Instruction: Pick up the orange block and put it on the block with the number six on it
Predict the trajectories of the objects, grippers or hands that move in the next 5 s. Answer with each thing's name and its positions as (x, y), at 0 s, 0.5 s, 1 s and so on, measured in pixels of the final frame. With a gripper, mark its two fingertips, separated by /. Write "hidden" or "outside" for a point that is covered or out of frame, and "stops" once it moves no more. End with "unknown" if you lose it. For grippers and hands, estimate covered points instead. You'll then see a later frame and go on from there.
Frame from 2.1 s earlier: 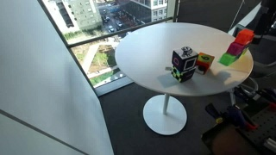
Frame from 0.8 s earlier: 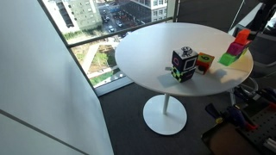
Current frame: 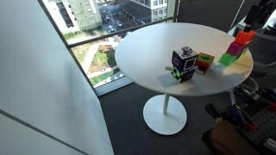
gripper: (260, 24)/(247, 32) (263, 25)/(247, 32) (261, 26)/(245, 32) (262, 27)/(246, 33) (261, 28)/(245, 33) (261, 28)/(245, 34) (260, 29)/(244, 35) (256, 31)/(242, 36) (253, 30)/(239, 35) (251, 33)/(239, 37) (247, 35)/(239, 38)

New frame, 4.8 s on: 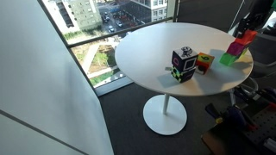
translucent orange block: (246, 37) (245, 35) (241, 29) (235, 29) (232, 30) (231, 32) (225, 34) (218, 39) (214, 43) (212, 47) (212, 49)
gripper: (248, 35)/(240, 38) (246, 33)/(239, 35) (242, 27)/(235, 30) (236, 28)/(229, 30) (234, 28)/(227, 31) (234, 30)/(227, 32) (227, 32)/(220, 35) (218, 37)/(212, 40) (215, 42)/(210, 46) (212, 45)/(207, 49) (212, 46)/(207, 50)

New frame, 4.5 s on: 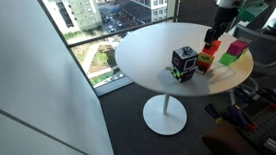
translucent orange block: (212, 47) (212, 49) (212, 51) (211, 52) stops
gripper: (212, 45)/(207, 49) (212, 46)/(207, 50) (213, 48)/(207, 52) (212, 50)/(206, 54) (214, 49)/(205, 55) (215, 46)/(205, 53) (214, 41)/(203, 47) (218, 34)/(205, 39) (223, 28)/(210, 33) (235, 19)/(220, 25) (247, 8)/(231, 15)

